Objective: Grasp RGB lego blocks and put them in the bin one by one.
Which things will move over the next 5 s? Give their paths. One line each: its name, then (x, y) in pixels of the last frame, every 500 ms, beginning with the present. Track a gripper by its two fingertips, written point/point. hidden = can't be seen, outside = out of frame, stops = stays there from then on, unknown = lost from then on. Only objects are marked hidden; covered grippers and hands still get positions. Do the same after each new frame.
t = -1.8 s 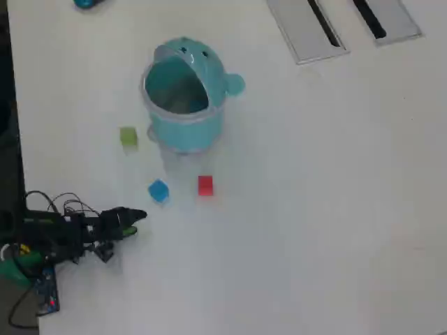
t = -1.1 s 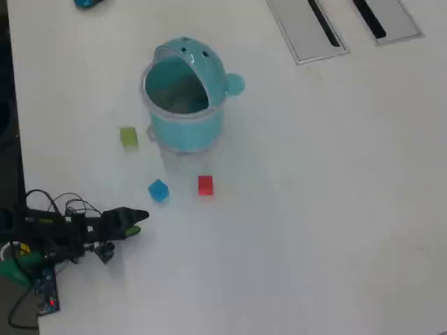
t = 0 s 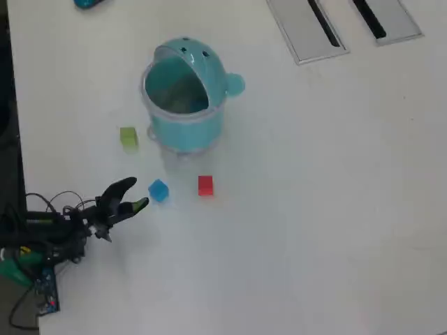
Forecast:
red block: (205, 186) (205, 186) (205, 186) (205, 186) (205, 186) (205, 186) (205, 186) (206, 185) (208, 183) (212, 180) (215, 175)
gripper: (138, 181)/(145, 195) (131, 167)/(141, 182) (134, 157)/(144, 172) (141, 149)/(152, 163) (162, 153)/(171, 167) (182, 161)/(189, 174) (198, 170)/(206, 182) (200, 181)/(207, 192) (203, 177)/(211, 188) (215, 183)/(220, 191) (219, 168)/(223, 177)

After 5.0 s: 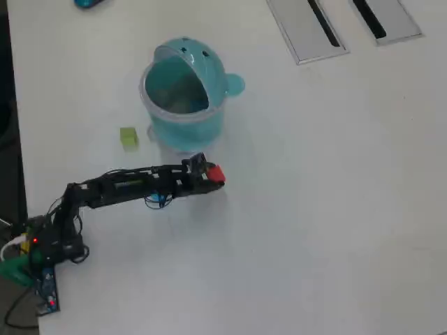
red block: (215, 175) (200, 151) (167, 119) (147, 103) (158, 96) (168, 89) (176, 100) (183, 108) stops
gripper: (219, 168)/(223, 177) (206, 142)/(211, 153) (168, 106)/(176, 116) (148, 92)/(158, 99) (156, 75)/(165, 81) (167, 77)/(177, 84) (155, 71)/(170, 81) (121, 81)/(137, 92) (80, 98)/(98, 102) (83, 112)/(98, 111) (90, 123)/(105, 121)

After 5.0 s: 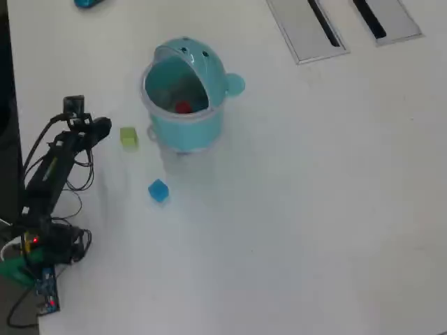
green block: (129, 137) (129, 138) (130, 139) (130, 139) (130, 138) (114, 120) (118, 83) (125, 58) hidden hidden hidden
gripper: (90, 123)/(105, 121) (104, 133)/(118, 132) (119, 128)/(133, 127) (121, 133)/(135, 132) (126, 133)/(136, 132) (112, 119)/(122, 118) (98, 76)/(109, 76) (150, 59)/(160, 62) (168, 69)/(178, 73) (155, 75)/(169, 81) (134, 126)/(149, 133)

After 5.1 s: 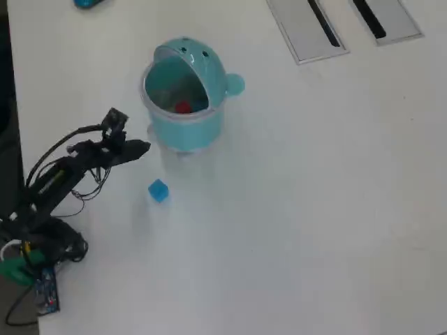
blue block: (159, 191) (159, 191) (159, 191) (159, 191) (159, 191) (158, 182) (161, 144) (147, 101) (164, 93) (173, 89) hidden
gripper: (131, 132)/(146, 141) (139, 158)/(152, 169) (150, 173)/(161, 185) (155, 181)/(164, 192) (157, 185)/(165, 195) (159, 178)/(165, 186) (161, 134)/(168, 143) (147, 97)/(157, 105) (162, 80)/(171, 88) (173, 78)/(182, 86) (167, 78)/(180, 87)

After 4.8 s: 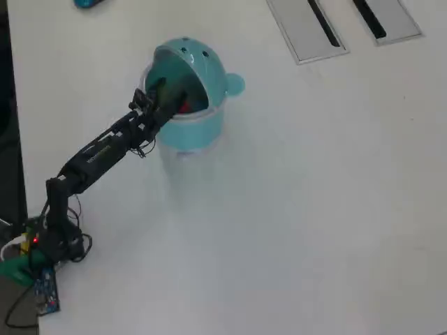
gripper: (169, 77)/(182, 86) (160, 88)/(173, 98) (152, 101)/(165, 115) (136, 105)/(150, 119) (126, 113)/(140, 129) (133, 130)/(146, 145) (141, 148)/(151, 164) (141, 161)/(150, 176) (138, 173)/(146, 188) (135, 177)/(144, 193) (145, 191)/(149, 207)

